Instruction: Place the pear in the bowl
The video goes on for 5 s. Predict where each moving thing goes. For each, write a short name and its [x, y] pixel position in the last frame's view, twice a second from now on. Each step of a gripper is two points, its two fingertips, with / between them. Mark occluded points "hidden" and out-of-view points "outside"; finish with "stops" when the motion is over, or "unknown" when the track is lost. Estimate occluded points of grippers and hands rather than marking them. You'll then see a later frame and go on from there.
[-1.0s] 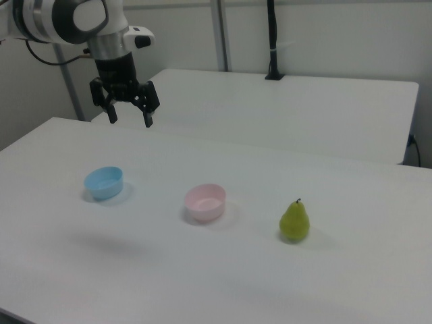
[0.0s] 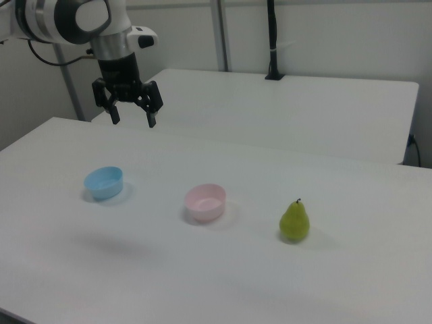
green pear: [294, 222] [294, 222] [294, 222] [294, 222] [294, 222] [290, 220] [274, 197] [256, 170] [234, 163] [211, 161] [190, 160]
gripper: [152, 126]/[119, 123] [189, 133]/[152, 133] [256, 160]/[219, 160] [302, 195]/[266, 194] [307, 211]/[273, 210] [302, 218]/[280, 217] [303, 215]/[281, 214] [276, 175]/[254, 175] [228, 135]/[206, 135] [185, 127]/[164, 126] [201, 161]/[182, 161]

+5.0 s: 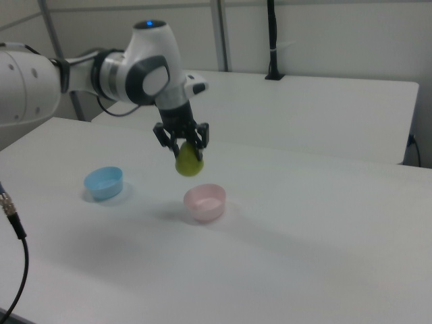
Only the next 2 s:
green pear: [189, 159] [199, 176] [209, 194] stops
gripper: [200, 159]/[180, 158] [213, 185]/[194, 185] [221, 188]/[193, 188] [213, 167]/[183, 167] [185, 136]/[153, 135]

